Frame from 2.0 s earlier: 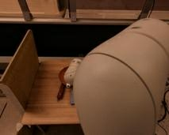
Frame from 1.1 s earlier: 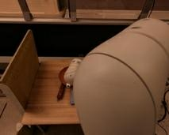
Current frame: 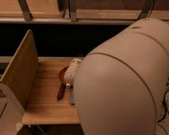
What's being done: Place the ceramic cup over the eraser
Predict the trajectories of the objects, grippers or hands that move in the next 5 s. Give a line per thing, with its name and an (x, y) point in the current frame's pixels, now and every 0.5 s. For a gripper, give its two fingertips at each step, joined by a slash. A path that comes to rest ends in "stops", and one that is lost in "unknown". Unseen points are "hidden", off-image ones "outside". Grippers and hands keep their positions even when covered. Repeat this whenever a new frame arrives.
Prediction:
robot's right gripper: (78, 97)/(92, 84) (76, 96)/(90, 83) (79, 90)/(95, 78) (78, 79)/(95, 73) (81, 74)/(98, 69) (86, 69)/(103, 65) (84, 69)/(100, 68) (84, 69)/(99, 68) (87, 71)/(97, 70) (91, 70)/(93, 69) (91, 61)/(92, 61)

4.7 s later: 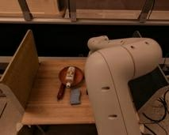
white ceramic cup: hidden (88, 65) (88, 68) (90, 72) (93, 74) (93, 77) (90, 80) (89, 82) (88, 83) (89, 86) (89, 89)
robot's right gripper: (91, 66)/(92, 66) (91, 60)/(92, 60) (90, 65)/(91, 65) (92, 67)/(93, 67) (96, 69)/(97, 69) (94, 72)/(95, 72) (91, 75)/(93, 74) (91, 76)/(92, 76) (89, 78)/(90, 78) (88, 78)/(90, 78) (90, 83)/(91, 82)

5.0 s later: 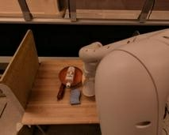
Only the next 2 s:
robot's right gripper: (90, 83)/(91, 82) (92, 83)/(93, 83) (91, 83)/(92, 83) (86, 84)/(97, 82) (83, 85)/(100, 80)

